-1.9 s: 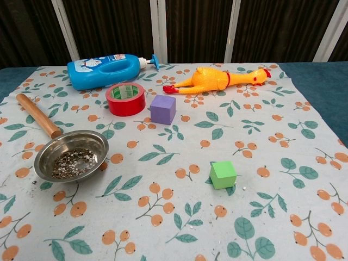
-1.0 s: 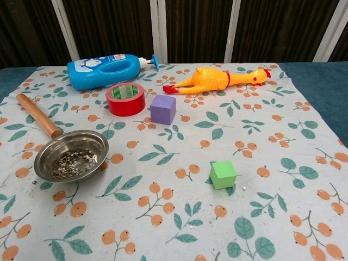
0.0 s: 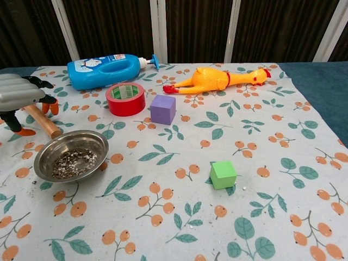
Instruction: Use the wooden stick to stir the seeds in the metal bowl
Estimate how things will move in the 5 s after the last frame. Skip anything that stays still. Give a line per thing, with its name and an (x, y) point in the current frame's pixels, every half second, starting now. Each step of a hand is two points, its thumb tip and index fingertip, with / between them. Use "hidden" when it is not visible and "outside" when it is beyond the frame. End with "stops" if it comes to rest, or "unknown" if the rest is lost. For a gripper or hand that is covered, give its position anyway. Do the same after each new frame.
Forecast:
wooden stick: (39, 116) (37, 117) (34, 121) (32, 122) (32, 111) (29, 94) (33, 78) (48, 61) (71, 55) (74, 65) (60, 85)
robot hand with orange fingertips: (35, 133)/(55, 114) (45, 134)/(59, 119) (52, 131)/(61, 119) (54, 126)/(60, 114) (57, 110)/(61, 97) (53, 83)/(55, 77) (54, 64)/(56, 59) (62, 37)/(66, 34) (76, 14)/(81, 14) (71, 18)/(78, 20) (55, 44)/(63, 46)

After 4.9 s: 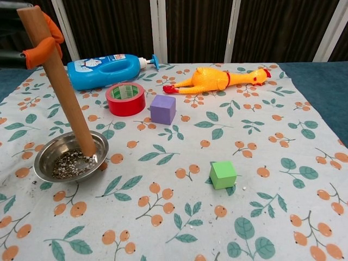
wooden stick: (59, 82) (63, 98) (65, 107) (65, 106) (67, 93) (63, 94) (56, 106) (55, 103) (55, 78) (43, 47) (9, 57)
robot hand with orange fingertips: (53, 40)/(61, 42) (60, 61)/(68, 60) (63, 75)/(71, 73) (64, 76)/(73, 73) (67, 62)/(76, 60) (63, 64)/(72, 62) (55, 78)/(64, 75) (54, 75)/(63, 73) (55, 44)/(65, 43) (52, 12)/(60, 10) (27, 51)/(30, 44)

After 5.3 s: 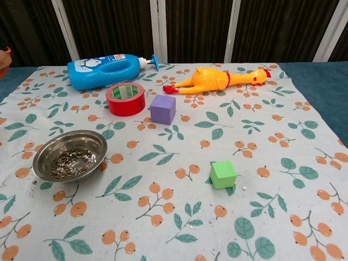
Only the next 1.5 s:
wooden stick: (2, 60) (4, 93) (8, 107) (27, 113)
robot hand with orange fingertips: (8, 66)/(10, 57) (8, 104)/(15, 91) (18, 114)/(32, 101) (29, 115)/(44, 87)

